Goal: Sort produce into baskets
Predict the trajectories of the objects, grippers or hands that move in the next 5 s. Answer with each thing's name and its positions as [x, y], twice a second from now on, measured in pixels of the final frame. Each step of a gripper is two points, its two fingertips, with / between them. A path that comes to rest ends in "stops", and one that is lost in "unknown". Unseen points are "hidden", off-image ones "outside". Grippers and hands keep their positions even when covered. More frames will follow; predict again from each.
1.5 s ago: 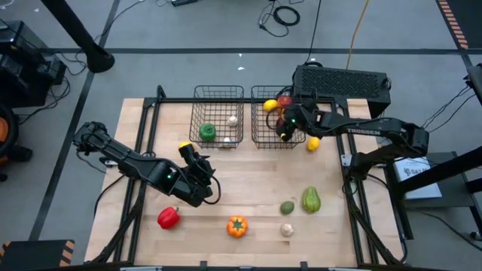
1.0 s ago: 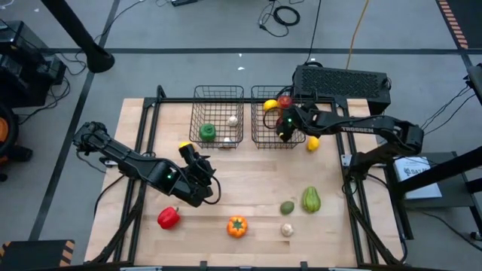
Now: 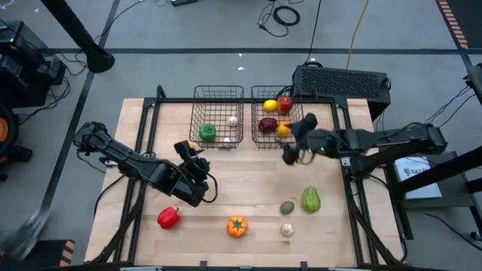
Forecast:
robot's left gripper: [204, 150]/[209, 162] [190, 188]/[194, 201] [174, 200]/[179, 212] [176, 203]/[181, 215] [177, 195]/[183, 205] [176, 200]/[182, 211] [176, 202]/[182, 212] [176, 205]/[181, 215] [177, 205]/[183, 215] [176, 206]/[181, 216] [172, 206]/[178, 216]
robot's right gripper: [275, 139]/[284, 125] [277, 155]/[283, 139] [278, 160]/[283, 143] [278, 160]/[283, 143] [280, 160]/[285, 143] [281, 160]/[286, 144] [281, 160]/[286, 144] [281, 164]/[286, 147] stops

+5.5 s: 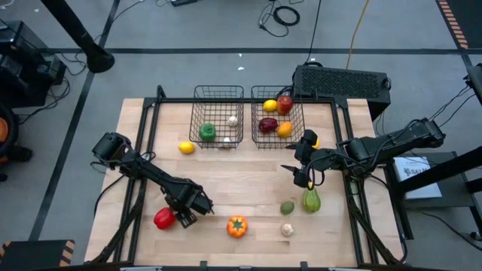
red bell pepper: [165, 218] [165, 218] [164, 218] [169, 214] [205, 183] [235, 146] [240, 108] [234, 96] [229, 101] [227, 106] [223, 110]
robot's left gripper: [172, 207]/[177, 214] [173, 209]/[176, 214] [174, 211]/[175, 212] [177, 209]/[177, 211] [209, 180]/[209, 182] [243, 144]/[244, 146] [243, 99]/[244, 101] [232, 92]/[232, 94] [232, 98]/[233, 99] [232, 99]/[233, 101] [229, 96]/[233, 101]
robot's right gripper: [281, 165]/[285, 148] [281, 165]/[285, 148] [281, 165]/[285, 148] [281, 165]/[285, 148] [281, 165]/[285, 148] [281, 165]/[285, 148] [282, 165]/[286, 148] [281, 164]/[284, 147] [276, 159]/[278, 141] stops

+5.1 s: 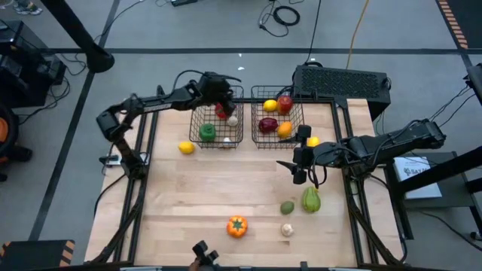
robot's left gripper: [229, 93]/[233, 97] [223, 125]/[226, 131] [223, 155]/[225, 162] [224, 178]/[224, 186] [224, 189]/[224, 197] [223, 192]/[222, 200] [223, 190]/[223, 198] stops
robot's right gripper: [277, 160]/[279, 142] [278, 163]/[281, 145] [288, 208]/[287, 191] [290, 234]/[290, 217] [286, 236]/[286, 219] [285, 239]/[284, 221] [283, 239]/[283, 225] [283, 236]/[283, 228] [283, 236]/[283, 229] [280, 237]/[280, 229] [283, 233]/[283, 224]

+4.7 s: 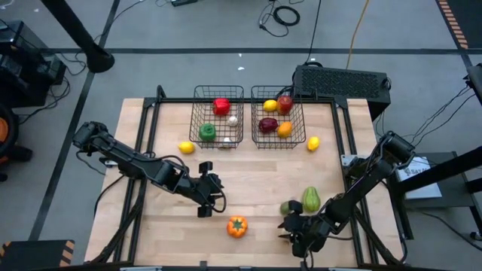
white garlic bulb: hidden hidden hidden [296, 241] [296, 240] [295, 239] [294, 239] [293, 239] [291, 240] [272, 226] [238, 170]
robot's left gripper: [224, 188]/[224, 196] [223, 188]/[223, 196] [223, 188]/[223, 196] [223, 188]/[223, 196] [224, 186]/[224, 195] [224, 186]/[224, 195] [223, 186]/[224, 195] [223, 186]/[224, 194] [223, 186]/[224, 194] [217, 181]/[217, 189] [198, 161]/[201, 169]
robot's right gripper: [279, 236]/[279, 228] [283, 232]/[283, 221] [298, 236]/[298, 221] [298, 251]/[293, 236] [303, 254]/[290, 238] [301, 247]/[286, 236] [298, 242]/[287, 232] [297, 243]/[288, 234] [297, 242]/[289, 235] [271, 238]/[266, 229] [235, 175]/[233, 166]

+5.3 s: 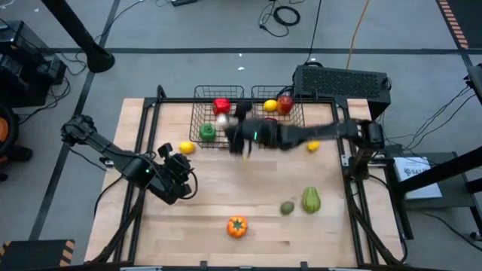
white garlic bulb: [222, 120] [215, 86] [208, 99] [219, 118] [226, 130] stops
robot's left gripper: [191, 161]/[194, 168] [192, 163]/[195, 170] [193, 166]/[196, 174] [193, 165]/[196, 172] [193, 165]/[196, 172] [194, 165]/[197, 172] [203, 168]/[206, 175] [226, 188]/[227, 197] [237, 184]/[237, 192] stops
robot's right gripper: [222, 125]/[224, 115] [213, 90]/[218, 81] [207, 103]/[211, 95] [209, 106]/[215, 98] [216, 119]/[219, 108] [255, 166]/[256, 154] [264, 187]/[265, 177] [264, 193]/[264, 187] [295, 179]/[296, 173] [306, 200]/[309, 190] [325, 203]/[329, 195]

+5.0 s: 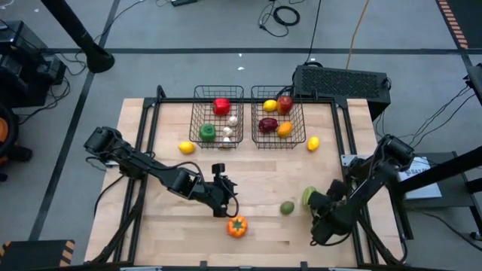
robot's left gripper: [237, 185]/[237, 193] [237, 185]/[237, 193] [233, 185]/[233, 193] [221, 200]/[221, 208] [230, 213]/[227, 220] [234, 215]/[230, 220] [235, 217]/[231, 221] [235, 221]/[231, 225] [233, 227]/[233, 227] [237, 229]/[237, 229] [242, 218]/[242, 218]
robot's right gripper: [325, 203]/[329, 195] [314, 214]/[318, 206] [308, 221]/[311, 212] [278, 220]/[280, 209] [270, 210]/[273, 200] [267, 203]/[270, 193] stops

